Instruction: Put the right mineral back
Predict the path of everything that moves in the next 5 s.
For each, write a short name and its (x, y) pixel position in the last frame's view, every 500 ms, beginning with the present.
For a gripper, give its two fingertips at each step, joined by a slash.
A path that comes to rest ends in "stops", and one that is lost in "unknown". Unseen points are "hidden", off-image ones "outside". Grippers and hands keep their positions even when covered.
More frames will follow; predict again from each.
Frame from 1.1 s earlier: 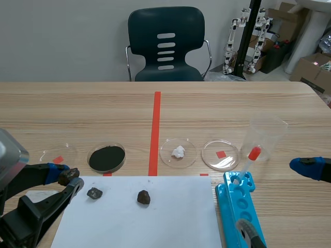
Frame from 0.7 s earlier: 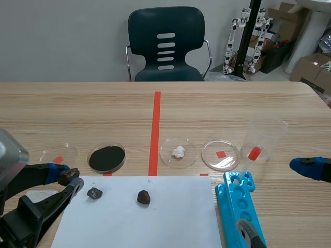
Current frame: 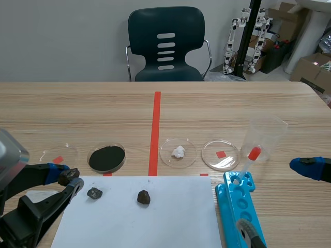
dark mineral rock: (68, 177) (84, 146) (129, 156) (158, 169) (183, 182) (189, 184) (192, 187) (194, 188) stops
robot's left gripper: (60, 168)/(67, 174) (78, 137)/(84, 143) (123, 148)/(127, 153) (161, 165)/(165, 169) (178, 177)/(182, 181) (184, 181)/(189, 185) (186, 184)/(191, 188) (179, 178)/(199, 196) (170, 170)/(196, 195) (137, 134)/(164, 161) (122, 161)/(149, 195)

